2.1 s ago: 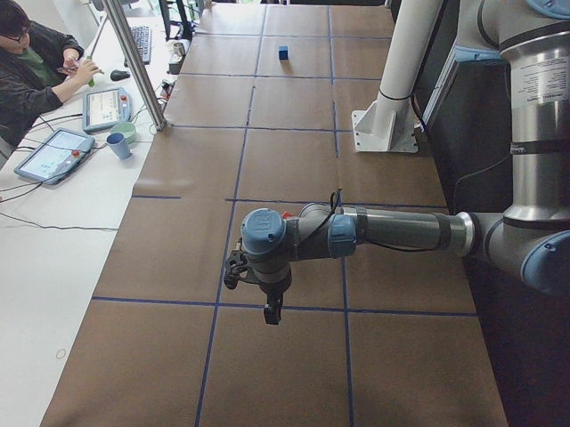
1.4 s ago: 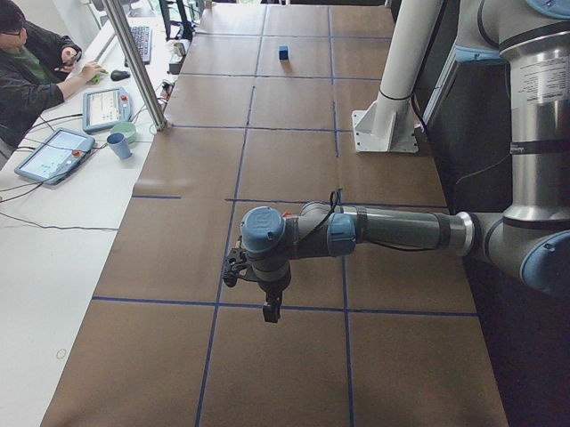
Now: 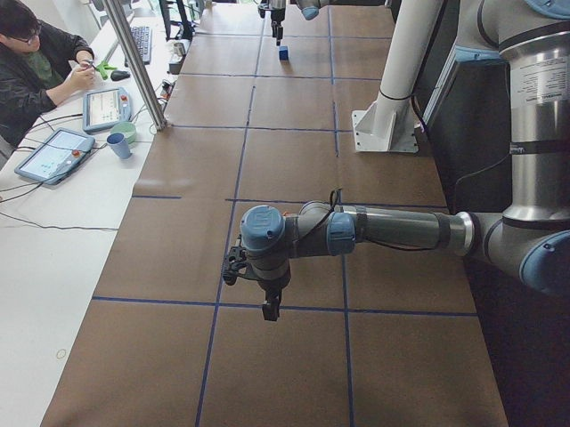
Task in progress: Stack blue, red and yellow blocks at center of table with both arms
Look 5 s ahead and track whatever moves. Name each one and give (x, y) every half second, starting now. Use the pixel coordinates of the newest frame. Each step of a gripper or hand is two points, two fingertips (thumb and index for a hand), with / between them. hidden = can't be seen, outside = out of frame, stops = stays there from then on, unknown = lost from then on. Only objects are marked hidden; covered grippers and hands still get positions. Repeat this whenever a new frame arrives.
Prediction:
blue block: (283, 52) (283, 52) (283, 52) (278, 58) (270, 66) (268, 83) (272, 106) (275, 119) (277, 123) stops
robot's right gripper: (277, 45)/(273, 38) (279, 50)/(275, 43) (281, 54)/(278, 46) (281, 55)/(278, 48) (270, 61)/(268, 57) (261, 85)/(261, 80) (267, 113)/(268, 106) (273, 126)/(274, 118) (273, 128)/(274, 120) (273, 128)/(274, 119) (265, 120)/(267, 108)

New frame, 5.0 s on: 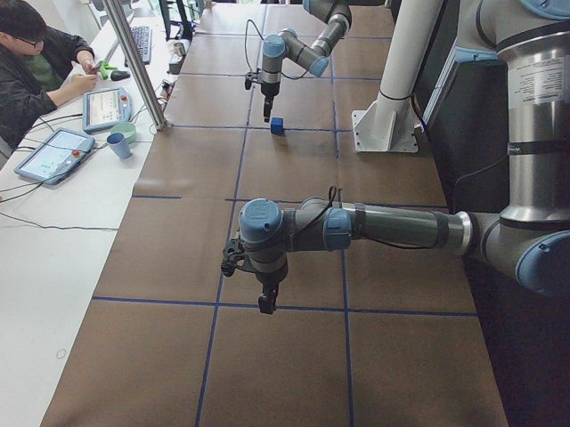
red block: hidden hidden (287, 223) (287, 223) (287, 223) (287, 223) (287, 223) (287, 220) (287, 216) (286, 208) (281, 163)
hand on the left: (91, 75)/(98, 76) (90, 74)/(97, 75) (89, 73)/(96, 75) (88, 71)/(95, 74) (59, 53)/(60, 51) (20, 30)/(13, 21) stops
robot's left gripper: (272, 308)/(280, 276) (245, 288)/(260, 261) (235, 266)/(254, 243) (255, 236)/(270, 214) (268, 228)/(280, 208) (275, 225)/(287, 206) (281, 225)/(292, 206) (283, 228)/(294, 209) (284, 228)/(292, 214) (282, 215)/(288, 204) (276, 170)/(280, 159)
robot's right gripper: (267, 122)/(269, 110) (252, 90)/(253, 78) (253, 45)/(249, 35) (268, 9)/(261, 1) (285, 2)/outside stops

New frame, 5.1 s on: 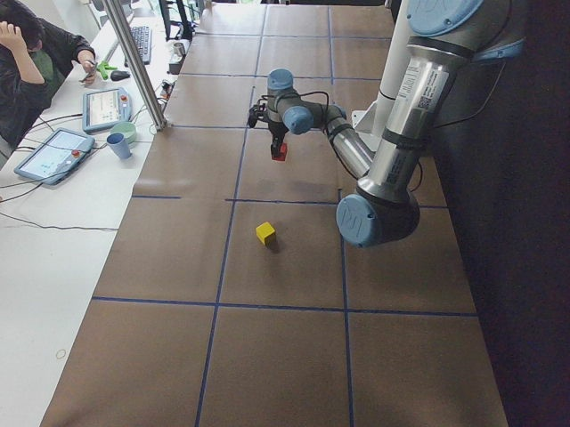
red block: (280, 152) (281, 127) (280, 115) (279, 112) (278, 114) stops
robot's left gripper: (277, 159)/(280, 148) (280, 128)/(281, 119) (281, 119)/(281, 111) (278, 116)/(279, 109) (277, 118)/(278, 110) (276, 120)/(277, 112) (276, 121)/(277, 113) (276, 122)/(278, 110) (272, 120)/(274, 106) (254, 145)/(260, 130) (232, 198)/(247, 182)

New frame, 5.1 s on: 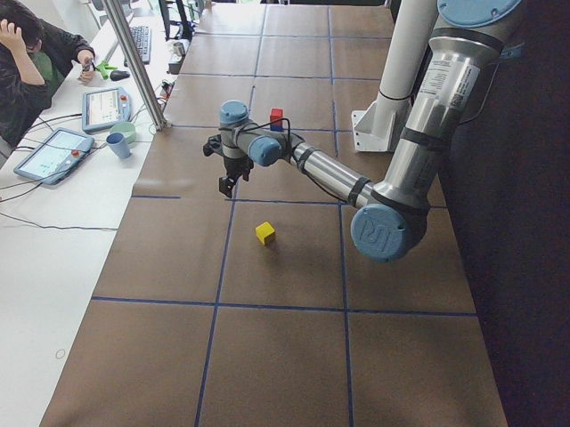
yellow block: (265, 233) (265, 233) (265, 233) (266, 232) (268, 230) (268, 221) (265, 184) (264, 147) (275, 112) (278, 105) (278, 106)
hand on the left: (20, 31)/(12, 21) (20, 31)/(12, 21) (20, 31)/(12, 21) (20, 31)/(12, 21) (20, 31)/(12, 21) (20, 31)/(12, 21) (19, 31)/(11, 21) (19, 31)/(11, 21) (20, 31)/(13, 21) (25, 31)/(19, 22) (31, 32)/(27, 25)
robot's left gripper: (232, 209)/(249, 194) (241, 227)/(262, 213) (250, 232)/(271, 219) (259, 236)/(279, 222) (262, 239)/(278, 226) (264, 230)/(274, 221) (257, 193)/(262, 183) (266, 144)/(267, 135) (277, 114)/(277, 106) stops

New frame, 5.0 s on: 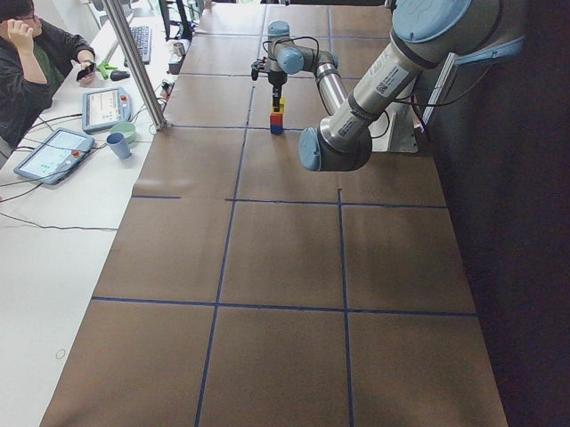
hand on the left: (30, 30)/(25, 22) (41, 50)/(44, 50) (52, 70)/(64, 78) outside outside outside outside outside outside outside outside
hand on the right: (84, 68)/(91, 69) (73, 66)/(81, 69) (63, 65)/(71, 68) (54, 72)/(62, 76) (46, 80)/(53, 85) (41, 85)/(47, 92) (49, 83)/(55, 88) (55, 82)/(62, 85) stops
robot's left gripper: (277, 112)/(278, 105) (276, 113)/(277, 106) (275, 114)/(277, 106) (275, 115)/(277, 103) (274, 109)/(276, 95) (270, 117)/(273, 102) (255, 159)/(263, 143) (246, 231)/(260, 210) (271, 287)/(279, 258) (277, 308)/(284, 277) (276, 308)/(283, 278)

